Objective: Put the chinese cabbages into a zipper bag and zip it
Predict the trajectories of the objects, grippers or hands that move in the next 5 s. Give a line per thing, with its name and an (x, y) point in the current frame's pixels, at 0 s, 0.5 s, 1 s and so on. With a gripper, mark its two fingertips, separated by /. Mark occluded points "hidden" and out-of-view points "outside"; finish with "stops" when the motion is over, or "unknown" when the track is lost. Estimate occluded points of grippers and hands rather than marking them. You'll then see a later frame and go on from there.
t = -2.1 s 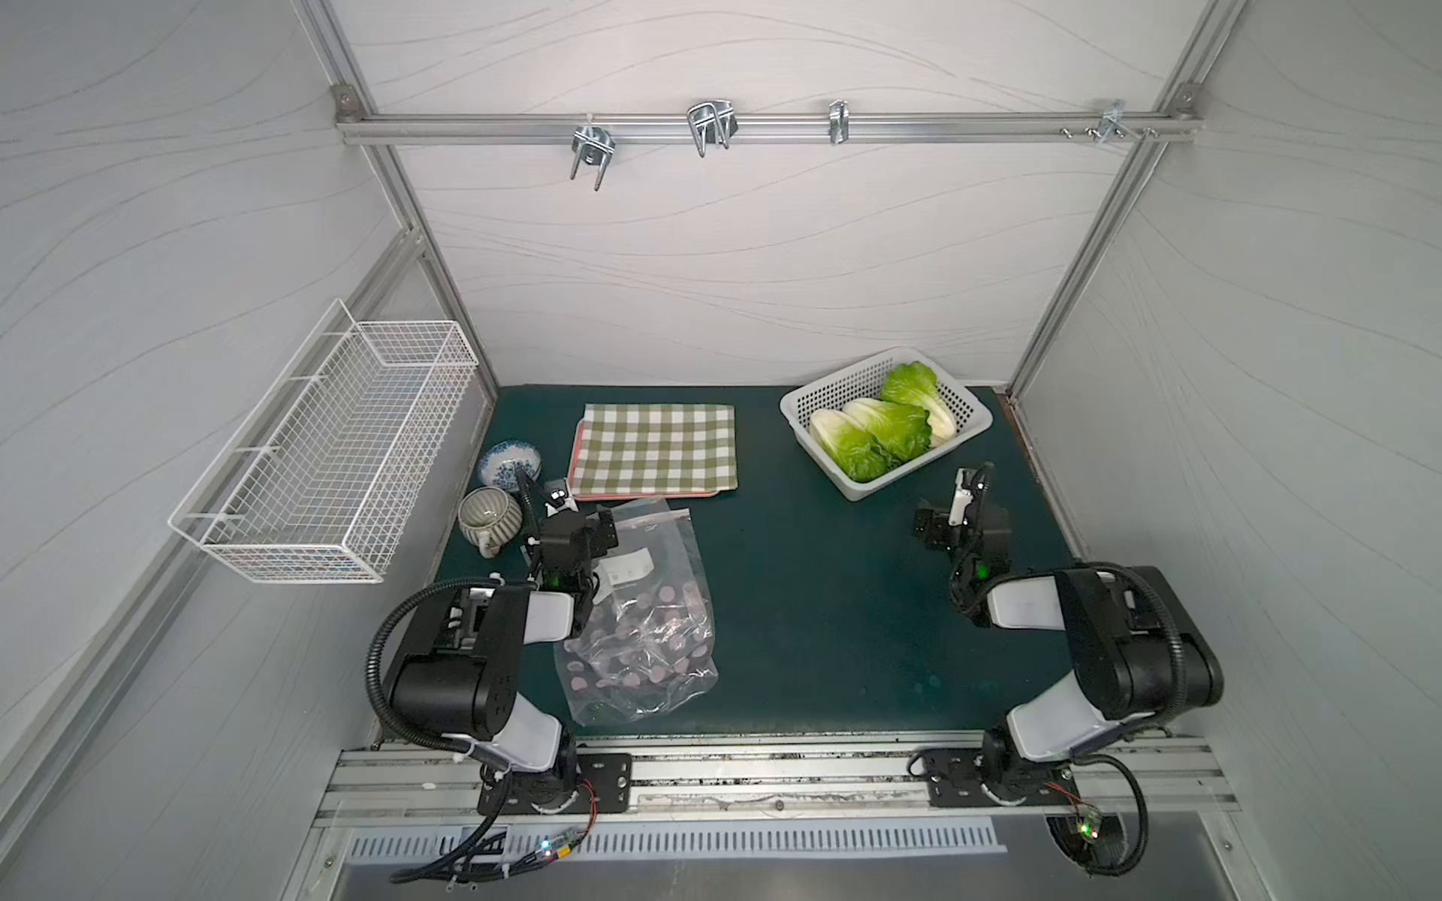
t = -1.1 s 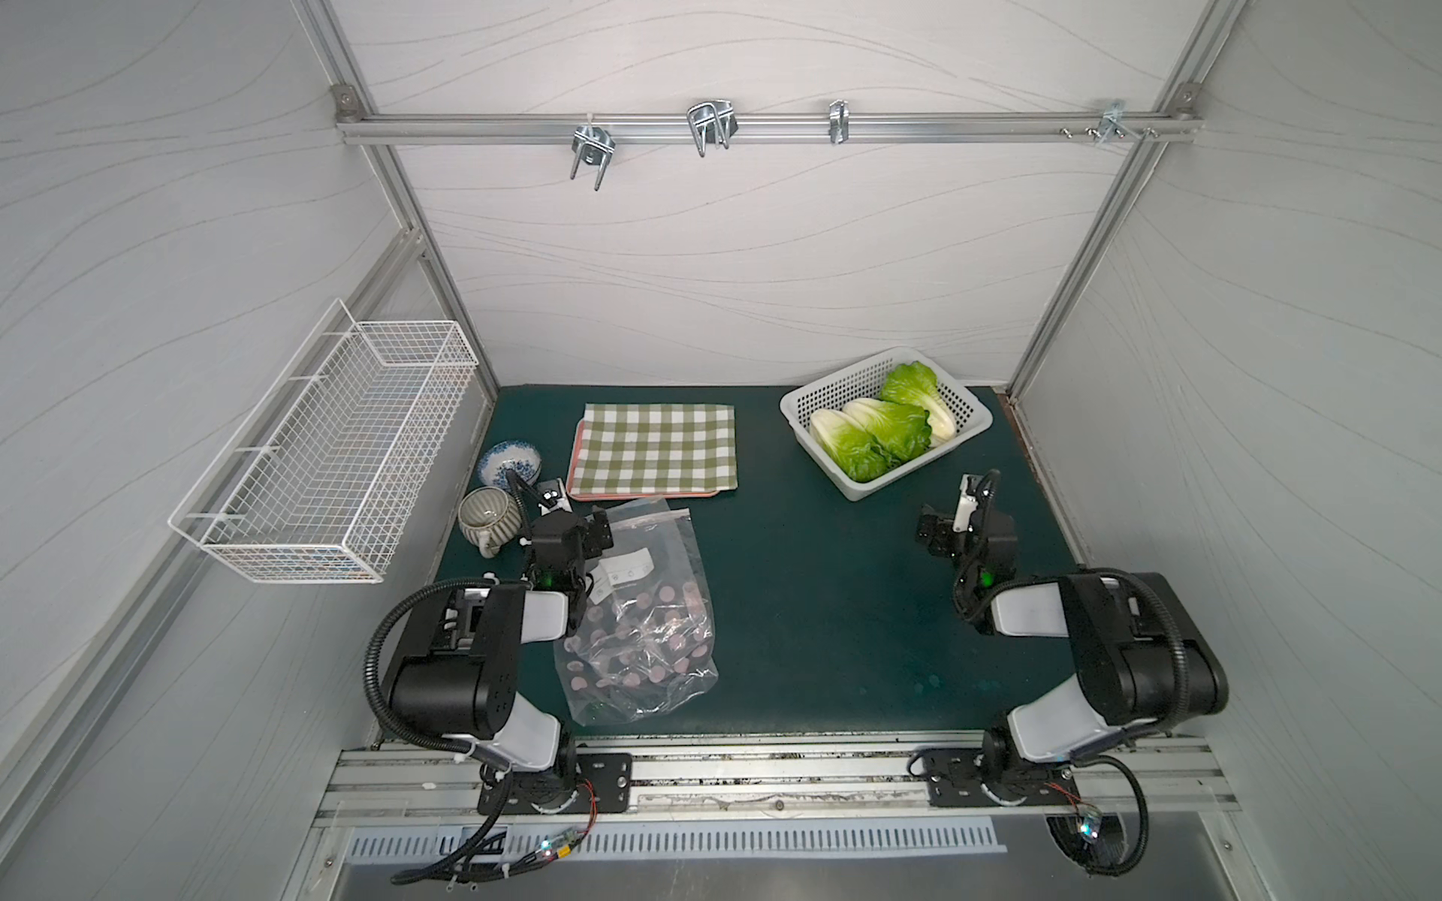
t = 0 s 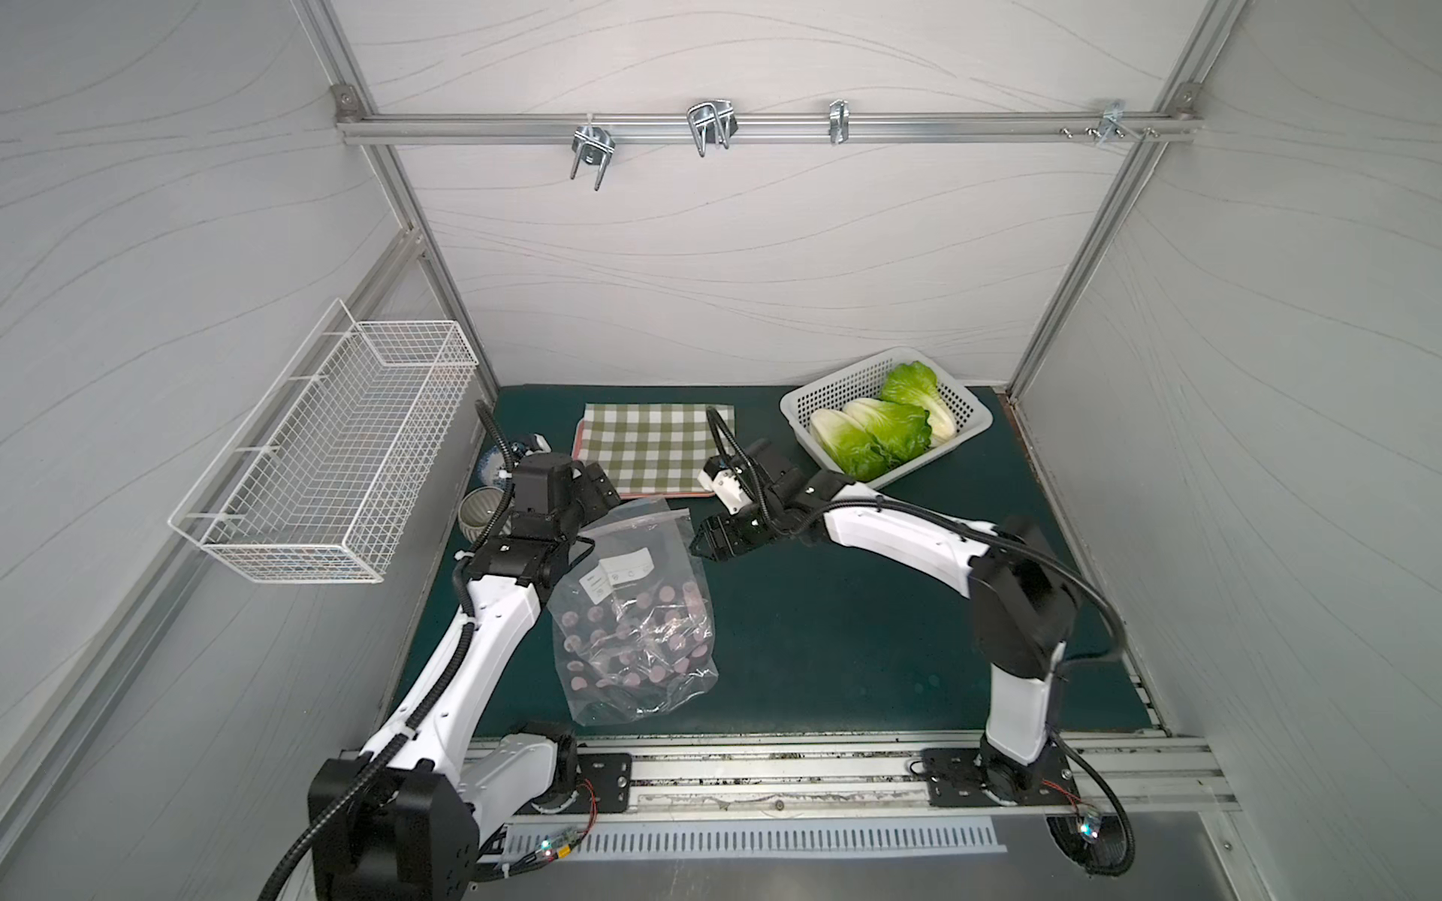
clear zipper bag with blue zip: (638, 604) (636, 605) (673, 554) (756, 489) (791, 509) (791, 509) (789, 518) (786, 535) (786, 549) stops
robot's left gripper: (554, 497)/(600, 474) (563, 523)/(612, 506) (566, 505)/(614, 492) (622, 489)/(672, 479) (666, 522)/(712, 517) (711, 541)/(759, 543) (711, 540)/(757, 542) (703, 507)/(747, 499) (766, 549)/(796, 544) (757, 578)/(785, 574) (746, 577)/(775, 572)
robot's right gripper: (696, 549)/(723, 537) (665, 570)/(685, 567) (680, 556)/(681, 556) (810, 484)/(811, 484) (801, 572)/(829, 583) (854, 523)/(873, 547) (834, 525)/(837, 528) (823, 518)/(824, 518) (863, 549)/(886, 561) (857, 527)/(873, 544) (831, 540)/(832, 540)

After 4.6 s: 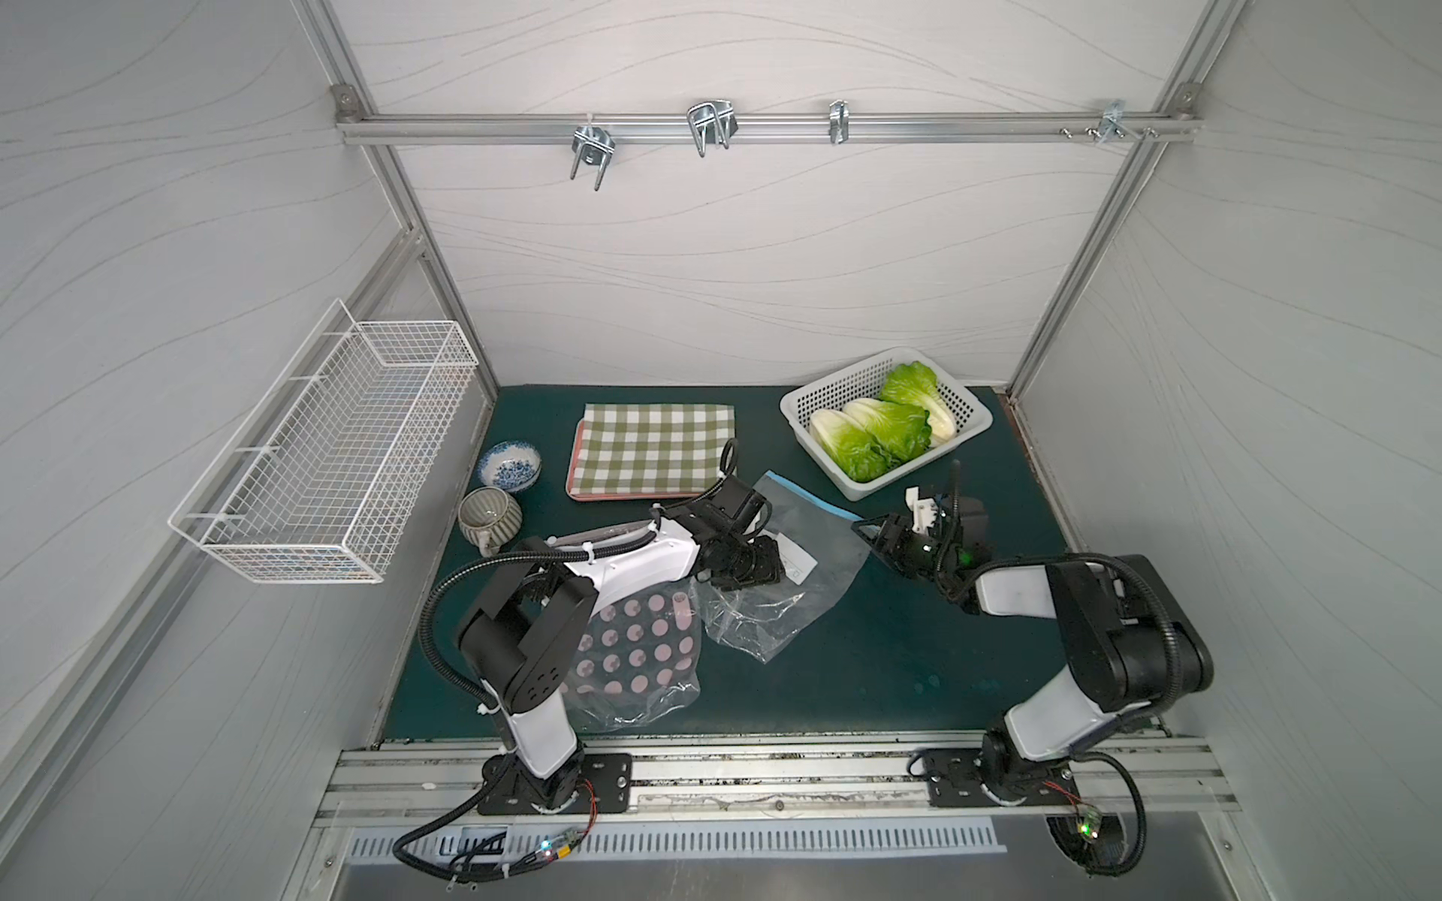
clear zipper bag with blue zip: (782, 565) (783, 557) (813, 557) (803, 555) (800, 563) (800, 570) (800, 572) (804, 573) (809, 574) (768, 539) (695, 480)
robot's left gripper: (757, 578)/(784, 574) (740, 567)/(769, 561) (712, 490)/(749, 479) (709, 523)/(748, 506) (687, 564)/(714, 543) (696, 568)/(714, 549) (700, 572)/(712, 558) (706, 571)/(715, 561) (729, 568)/(732, 565) (731, 505)/(731, 505) (696, 437)/(696, 437)
robot's right gripper: (854, 526)/(866, 540) (826, 540)/(826, 540) (831, 489)/(831, 489) (786, 580)/(786, 580) (777, 622)/(777, 622) (776, 620)/(776, 620) (774, 621)/(774, 621) (773, 621)/(773, 621) (770, 622)/(770, 622) (773, 599)/(788, 582) (812, 529)/(844, 517)

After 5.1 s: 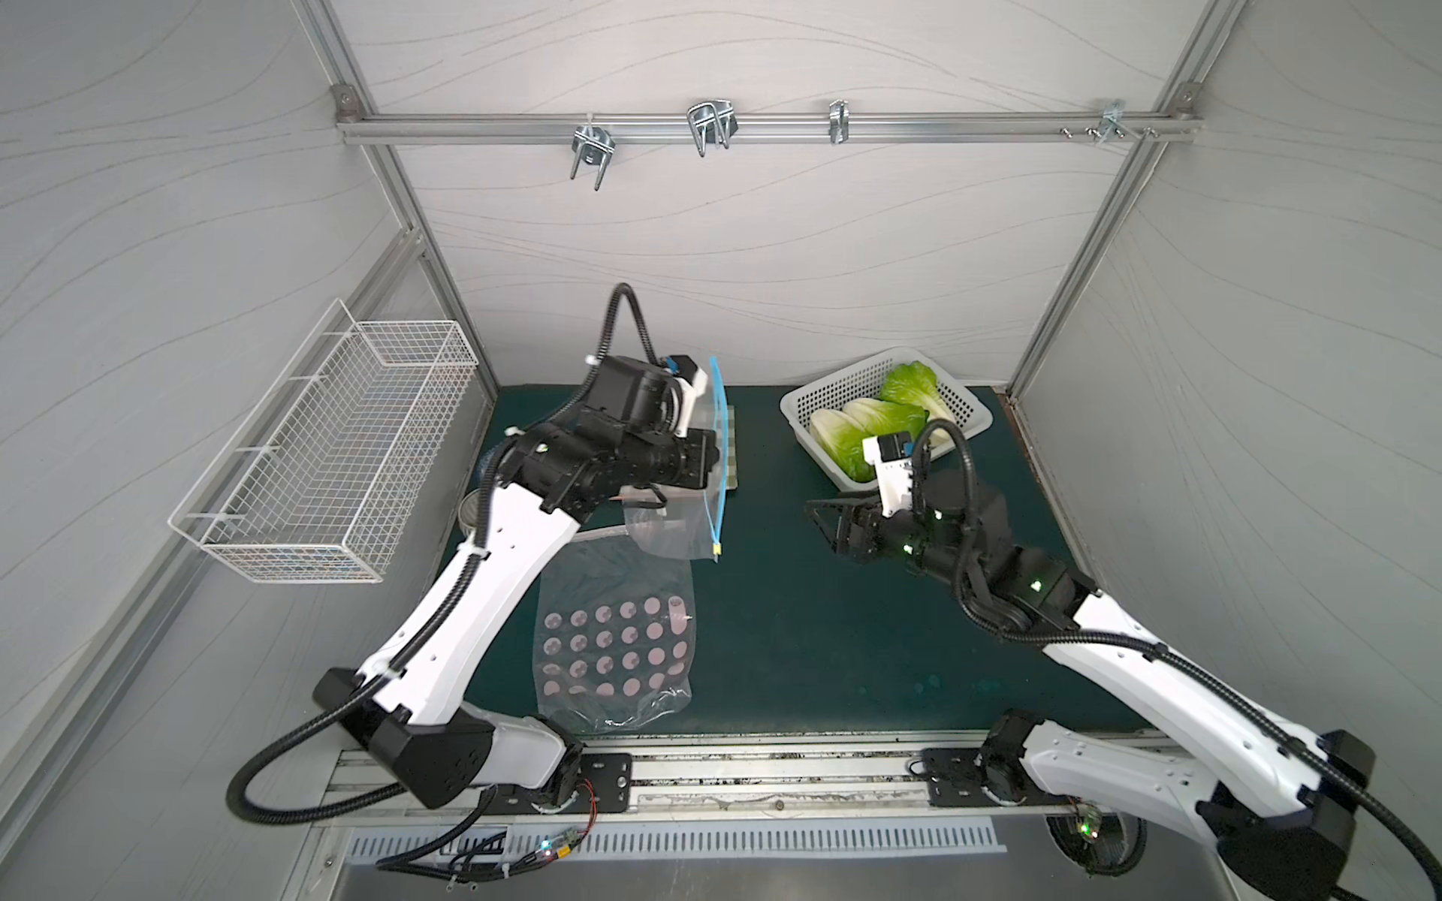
clear zipper bag with blue zip: (680, 469) (686, 511) (689, 536) (692, 536) (687, 536) (674, 537) (674, 537) (675, 530) (687, 528) (704, 530) (722, 531)
chinese cabbage: (852, 444) (852, 444) (852, 444) (852, 444) (852, 444) (851, 443) (847, 438) (849, 418) (839, 444) (821, 501) (803, 558)
robot's left gripper: (716, 455)/(717, 455) (752, 519)/(752, 519) (750, 520)/(750, 520) (750, 521)/(750, 521) (730, 504)/(730, 504) (738, 513)/(738, 513) (739, 516)/(739, 516) (730, 504)/(730, 504) (730, 505)/(730, 505) (731, 502)/(732, 502) (753, 512)/(753, 512)
robot's right gripper: (808, 508)/(839, 499) (776, 510)/(802, 511) (782, 513)/(812, 519) (762, 522)/(789, 529) (780, 510)/(815, 512) (840, 437)/(886, 442) (832, 455)/(867, 457) (856, 431)/(865, 432) (853, 435)/(858, 437) (823, 521)/(826, 522) (815, 571)/(818, 572)

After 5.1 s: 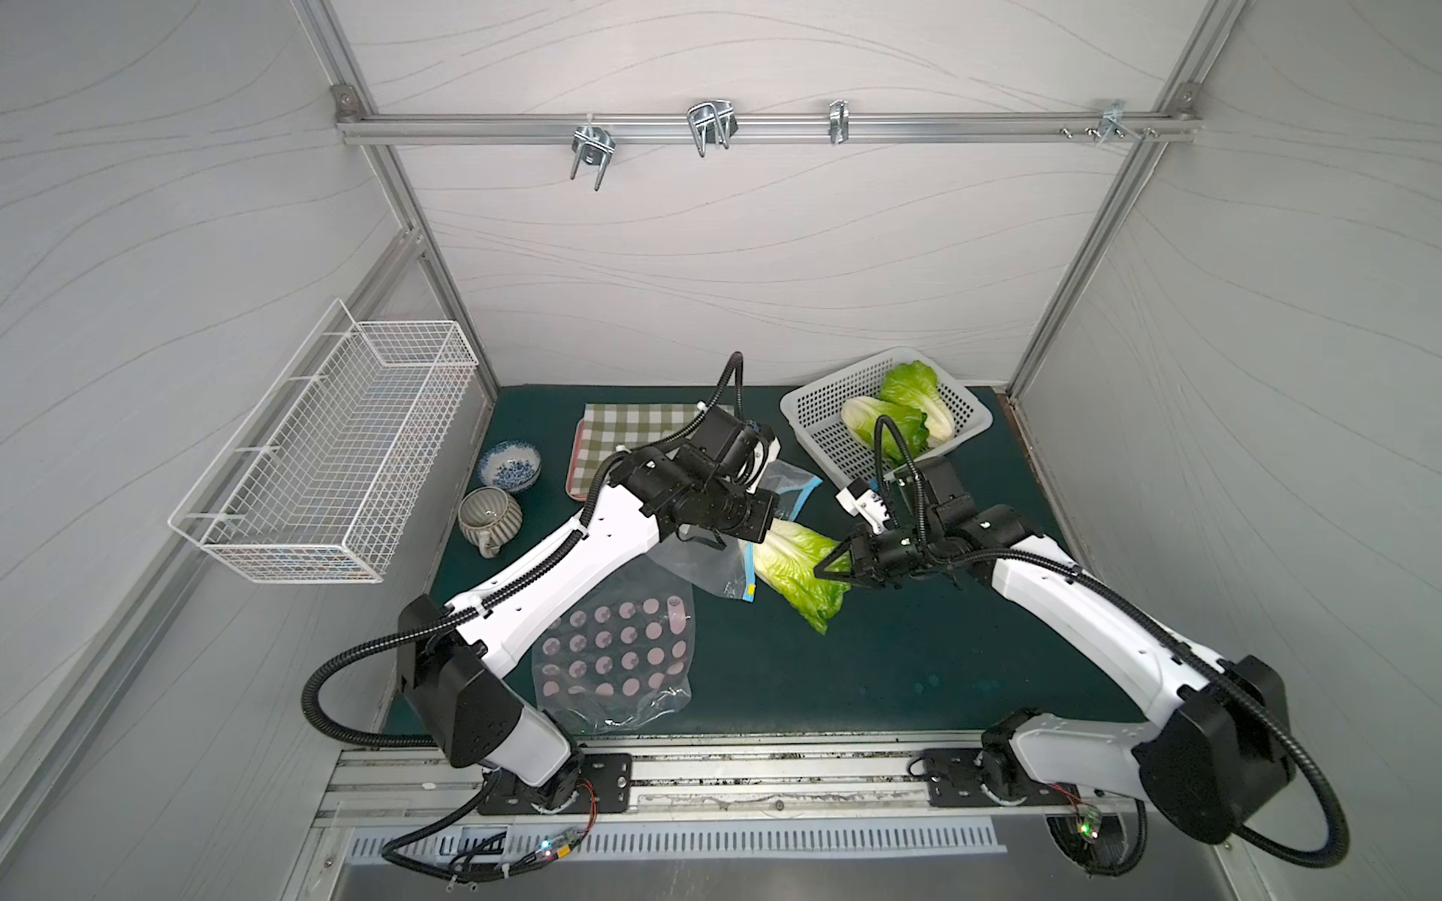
clear zipper bag with blue zip: (725, 532) (732, 549) (729, 561) (728, 565) (728, 545) (732, 541) (707, 547) (707, 550) (696, 531) (679, 511) (685, 538)
chinese cabbage: (800, 570) (799, 567) (789, 560) (782, 547) (762, 543) (748, 547) (717, 563) (717, 565) (698, 545) (665, 538) (660, 559)
robot's left gripper: (766, 518)/(766, 518) (779, 539)/(779, 539) (787, 551)/(787, 551) (785, 560)/(785, 560) (799, 542)/(799, 542) (791, 518)/(791, 518) (762, 510)/(762, 510) (761, 513)/(761, 513) (723, 482)/(724, 482) (682, 437)/(682, 437) (740, 504)/(740, 504)
robot's right gripper: (817, 573)/(820, 574) (821, 557)/(823, 560) (811, 538)/(812, 542) (799, 532)/(799, 536) (782, 523)/(783, 527) (769, 534)/(772, 540) (785, 528)/(805, 549) (778, 551)/(802, 561) (752, 483)/(752, 483) (725, 439)/(725, 439) (793, 490)/(809, 504)

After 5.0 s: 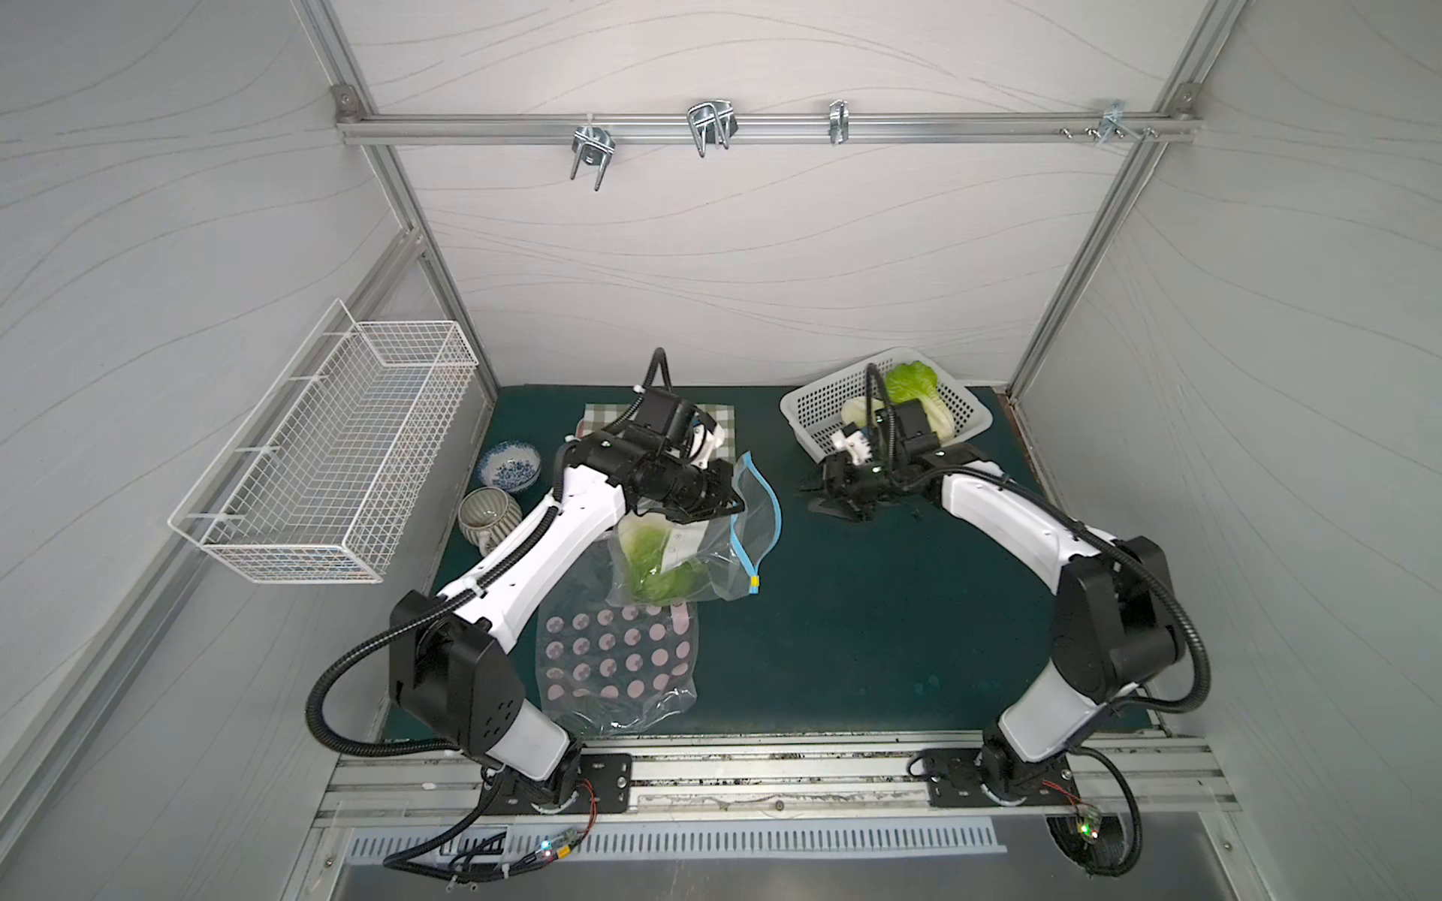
clear zipper bag with blue zip: (685, 538) (688, 541) (689, 543) (687, 543) (684, 541) (680, 541) (679, 542) (684, 548) (690, 555) (706, 564) (719, 567)
chinese cabbage: (886, 428) (886, 428) (887, 427) (892, 421) (836, 426) (804, 536) (797, 545) (811, 553) (821, 567) (795, 577) (777, 581)
robot's left gripper: (740, 504)/(740, 504) (752, 520)/(753, 520) (751, 519)/(751, 519) (749, 517)/(749, 517) (741, 512)/(741, 512) (739, 510)/(739, 510) (731, 512)/(731, 512) (747, 525)/(748, 525) (756, 525)/(756, 525) (774, 545)/(774, 545) (784, 546)/(785, 546)
robot's right gripper: (794, 490)/(809, 504) (888, 387)/(929, 411) (881, 419)/(915, 437) (885, 417)/(888, 418) (833, 440)/(836, 441) (827, 542)/(829, 542) (818, 561)/(819, 561) (838, 571)/(840, 572) (841, 574)/(843, 575) (812, 563)/(813, 564) (782, 550)/(784, 552)

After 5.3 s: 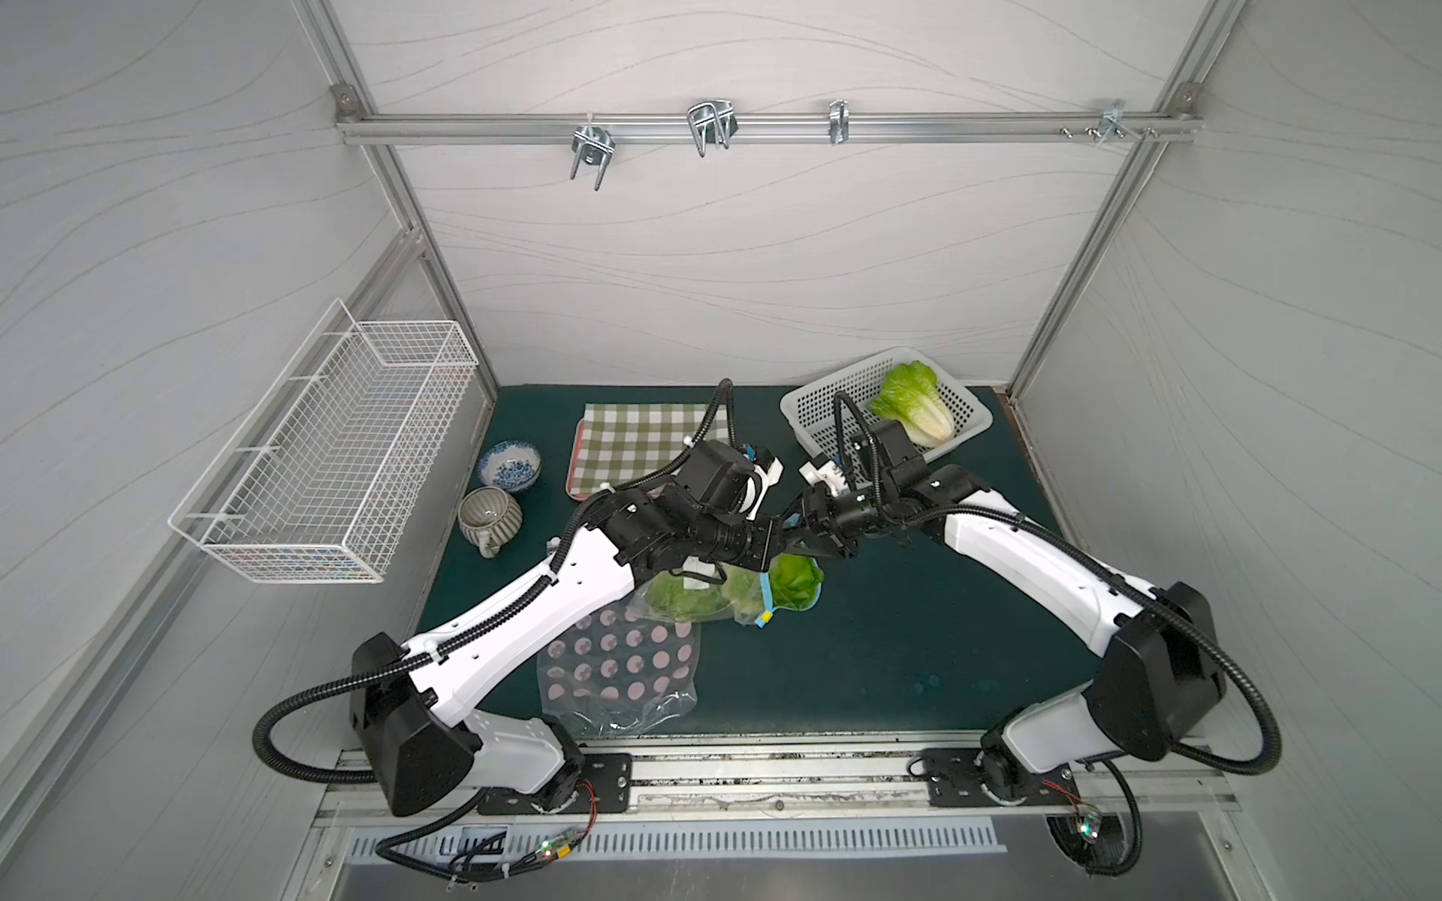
clear zipper bag with blue zip: (725, 568) (714, 563) (714, 563) (713, 559) (752, 555) (804, 564) (804, 574) (808, 565) (816, 541) (841, 538) (867, 536)
chinese cabbage: (683, 581) (677, 579) (676, 579) (680, 578) (740, 592) (811, 618) (809, 626) (809, 620) (816, 606) (828, 603) (840, 599)
chinese cabbage: (768, 583) (759, 561) (759, 561) (755, 556) (777, 549) (811, 552) (809, 559) (810, 547) (818, 518) (848, 514) (879, 509)
robot's left gripper: (782, 542)/(782, 542) (750, 516)/(751, 516) (750, 521)/(750, 521) (749, 525)/(749, 525) (751, 492)/(751, 492) (768, 505)/(768, 505) (759, 497)/(760, 497) (758, 495)/(758, 495) (709, 456)/(738, 443) (748, 457)/(774, 447) (827, 442)/(846, 436)
robot's right gripper: (768, 534)/(783, 548) (841, 512)/(856, 527) (814, 572)/(824, 578) (803, 576)/(806, 578) (785, 503)/(785, 503) (791, 510)/(793, 510) (806, 588)/(835, 572) (779, 572)/(794, 562) (835, 506)/(835, 506) (904, 494)/(904, 494) (931, 500)/(931, 500)

